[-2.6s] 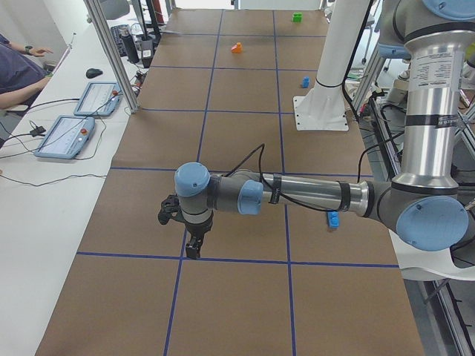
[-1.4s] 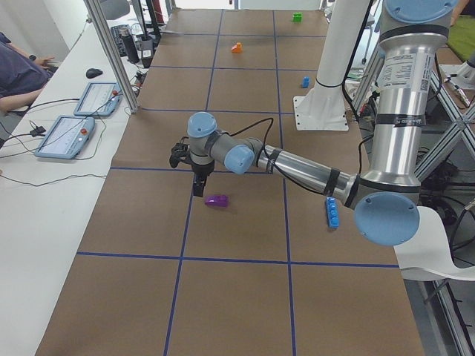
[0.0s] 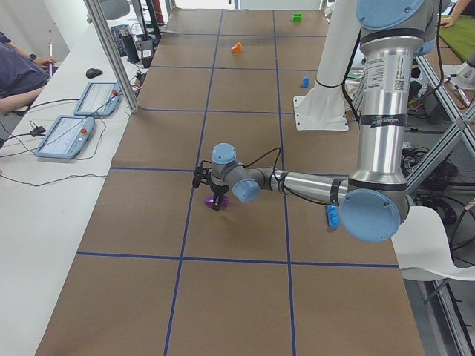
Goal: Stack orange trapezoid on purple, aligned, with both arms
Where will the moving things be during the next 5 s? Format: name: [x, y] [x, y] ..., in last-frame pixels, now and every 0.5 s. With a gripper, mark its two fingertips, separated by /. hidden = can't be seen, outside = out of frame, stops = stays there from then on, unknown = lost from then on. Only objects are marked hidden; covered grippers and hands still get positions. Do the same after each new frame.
purple trapezoid block: [217, 200] [219, 198] [217, 156] [215, 111] [217, 108] stops
robot's left gripper: [216, 210]/[220, 194] [220, 202]/[222, 196] [219, 163]/[220, 157] [217, 115]/[218, 110] [217, 111]/[219, 106] [218, 106]/[221, 102] [220, 108]/[223, 105] [217, 109]/[223, 104] [210, 107]/[219, 97] [205, 99]/[213, 88] [203, 99]/[211, 88]
robot's right gripper: [231, 6]/[232, 2] [231, 6]/[232, 2] [230, 7]/[231, 2] [229, 8]/[229, 4] [229, 13]/[229, 9] [226, 15]/[228, 10] [225, 15]/[227, 11] [225, 15]/[226, 10] [222, 25]/[224, 20] [230, 43]/[232, 36] [237, 49]/[238, 42]

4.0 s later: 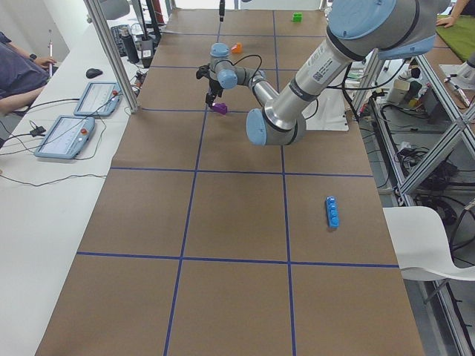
orange trapezoid block: [237, 48] [237, 48] [237, 48] [237, 48] [236, 48] [231, 46] [226, 44] [217, 59] [210, 74] [215, 85] [219, 95]
robot's left gripper: [211, 107]/[220, 98] [205, 100]/[213, 89] [203, 99]/[211, 88] [203, 101]/[211, 90] [203, 103]/[211, 92] [203, 105]/[211, 94] [200, 116]/[208, 105] [195, 144]/[204, 131] [192, 165]/[201, 150] [191, 169]/[201, 154] [191, 170]/[201, 155]
robot's right gripper: [223, 23]/[224, 18] [229, 42]/[231, 35] [236, 49]/[238, 42] [238, 51]/[239, 44] [240, 53]/[241, 47] [239, 53]/[240, 50] [228, 48]/[229, 46] [212, 55]/[214, 53] [209, 79]/[213, 77] [218, 90]/[223, 88] [219, 102]/[224, 99]

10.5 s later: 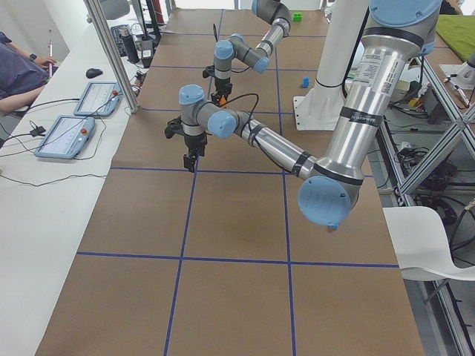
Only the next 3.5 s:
robot's left gripper: [192, 171]/[202, 157] [192, 171]/[202, 156] [189, 182]/[201, 167] [194, 219]/[207, 200] [196, 235]/[207, 213] [199, 246]/[208, 222] [200, 248]/[209, 224] [206, 252]/[215, 227]
robot's right gripper: [217, 107]/[224, 102] [210, 100]/[221, 93] [208, 66]/[217, 61] [215, 35]/[218, 29] [226, 19]/[227, 13] [230, 9]/[232, 3] stops

